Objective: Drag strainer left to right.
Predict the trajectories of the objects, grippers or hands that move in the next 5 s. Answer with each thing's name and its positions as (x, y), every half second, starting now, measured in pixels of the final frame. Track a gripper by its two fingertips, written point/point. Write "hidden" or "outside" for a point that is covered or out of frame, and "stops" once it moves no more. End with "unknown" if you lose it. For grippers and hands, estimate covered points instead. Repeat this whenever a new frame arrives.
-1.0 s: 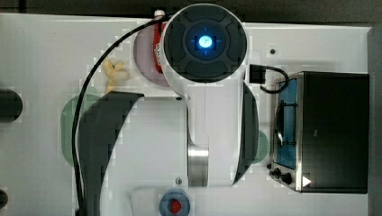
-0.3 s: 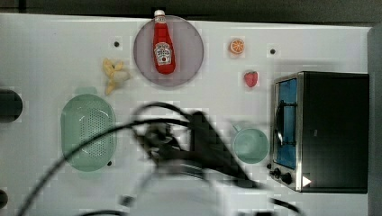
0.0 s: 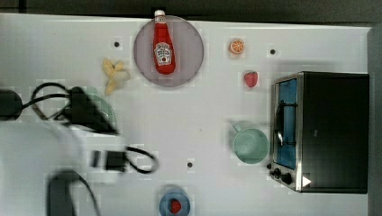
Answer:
green oval strainer: (89, 132) (89, 132) (89, 132) (89, 132) (89, 132) (89, 132) (102, 131) (124, 131) (150, 134) (172, 132) (184, 130)
gripper: (114, 157)/(88, 124) (62, 163)/(49, 133) (72, 152)/(69, 123) (95, 144)/(96, 120) (104, 140)/(105, 116) (106, 143)/(106, 119) (120, 139)/(121, 115) (140, 143)/(142, 119) (167, 142)/(169, 117) (187, 141)/(187, 118) (200, 138)/(201, 114)

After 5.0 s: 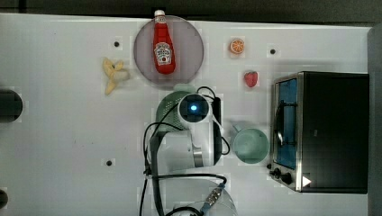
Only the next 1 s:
green oval strainer: (183, 130) (194, 131) (206, 133)
gripper: (199, 138)/(199, 114) (216, 140)/(216, 116) (224, 140)/(224, 116)

